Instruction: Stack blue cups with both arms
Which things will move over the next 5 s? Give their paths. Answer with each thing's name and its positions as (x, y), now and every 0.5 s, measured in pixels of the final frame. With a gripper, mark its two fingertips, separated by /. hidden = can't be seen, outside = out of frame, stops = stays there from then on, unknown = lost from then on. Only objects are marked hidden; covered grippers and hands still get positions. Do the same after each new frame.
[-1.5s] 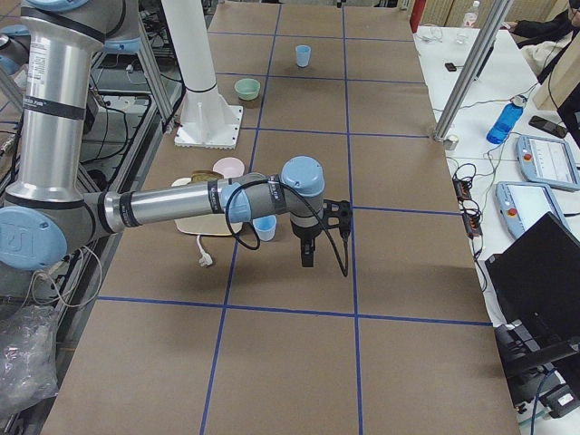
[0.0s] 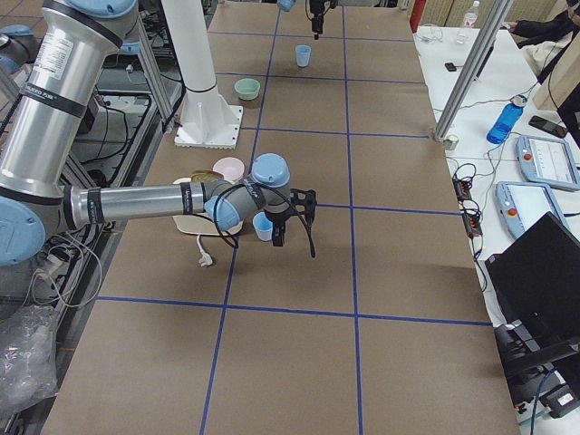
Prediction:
robot's left gripper: (320, 35)/(316, 41) (312, 39)/(308, 44) (309, 41)/(304, 47) (308, 44)/(303, 50) (307, 46)/(302, 52) (306, 50)/(304, 53) (306, 53)/(306, 53) (304, 54)/(304, 54) (306, 54)/(306, 54) (307, 55)/(307, 55) (311, 57)/(311, 57)

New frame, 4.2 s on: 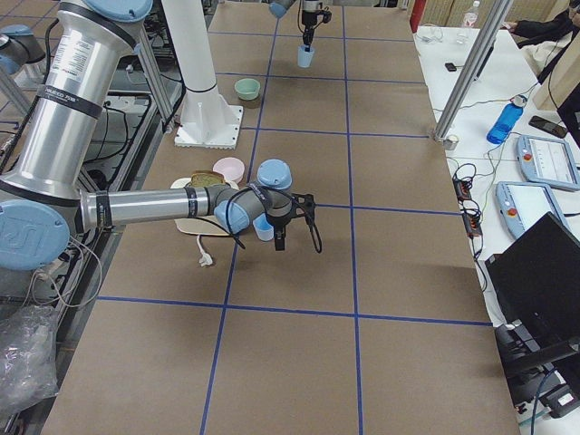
light blue cup: (265, 226) (265, 226) (265, 226) (265, 226) (265, 226) (265, 226) (265, 226) (275, 219) (289, 211) (309, 195) (330, 179)
light blue cup: (305, 56) (308, 61) (310, 65) (310, 70) (306, 79) (302, 88) (301, 90) (301, 97) (302, 107) (304, 111) (306, 115)
robot's left gripper: (307, 54)/(307, 54) (308, 55)/(308, 55) (314, 59)/(313, 59) (310, 74)/(310, 74) (304, 82)/(304, 82) (301, 85)/(301, 86) (300, 88)/(300, 88) (299, 94)/(299, 95) (300, 102)/(300, 103) (304, 108)/(304, 108) (306, 111)/(306, 111)
robot's right gripper: (281, 223)/(281, 247) (277, 222)/(278, 247) (274, 224)/(276, 249) (271, 225)/(273, 249) (268, 223)/(270, 247) (266, 221)/(268, 245) (269, 233)/(269, 238) (271, 231)/(271, 232) (289, 218)/(289, 219) (315, 204)/(315, 205) (336, 183)/(336, 184)

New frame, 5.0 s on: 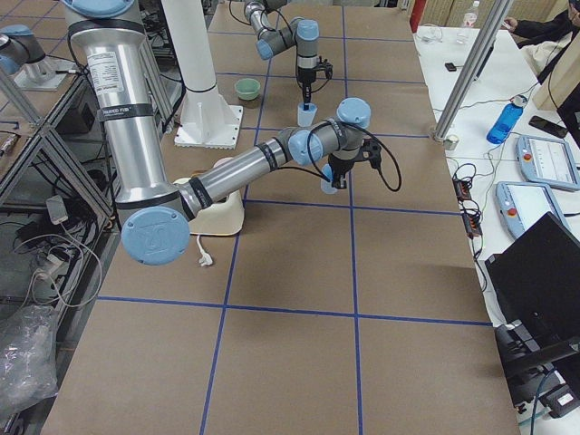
light blue cup: (331, 179) (336, 174) (341, 169) (342, 169) (342, 169) (347, 157) (352, 144) (347, 130) (338, 115) (329, 100) (322, 100)
robot's left gripper: (306, 111)/(306, 111) (307, 113)/(307, 114) (304, 117)/(304, 117) (304, 118)/(304, 118) (305, 117)/(305, 118) (306, 110)/(306, 116) (324, 72)/(324, 78) (344, 35)/(343, 39) (354, 14)/(350, 19) (356, 7)/(352, 13) (356, 7)/(352, 13)
robot's right gripper: (337, 182)/(337, 183) (344, 175)/(344, 176) (346, 174)/(346, 175) (346, 174)/(346, 175) (346, 174)/(347, 174) (347, 172)/(348, 172) (357, 149)/(357, 150) (353, 122)/(353, 123) (342, 103)/(342, 104) (329, 99)/(329, 100) (319, 102)/(319, 103)

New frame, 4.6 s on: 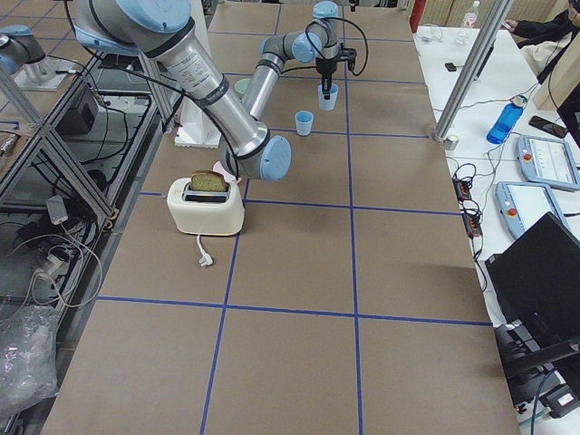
light blue cup: (327, 97) (320, 101) (314, 105) (311, 105) (307, 105) (306, 106) (305, 106) (304, 107) (304, 108) (304, 110) (304, 116)
robot's right gripper: (326, 99)/(326, 100) (318, 105)/(318, 105) (315, 108)/(315, 109) (311, 107)/(311, 107) (307, 108)/(307, 109) stops

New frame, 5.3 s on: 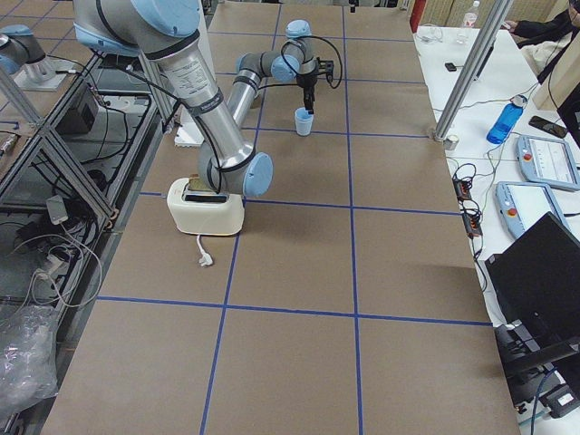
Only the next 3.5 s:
robot's left gripper: (355, 8)/(351, 14) (355, 8)/(351, 14) (352, 6)/(348, 12) outside outside stops
robot's right gripper: (312, 103)/(311, 114) (341, 102)/(342, 120) (356, 138)/(362, 158) (354, 182)/(363, 206) (354, 220)/(363, 247) (367, 247)/(376, 274) (373, 252)/(383, 280) (375, 263)/(384, 291)

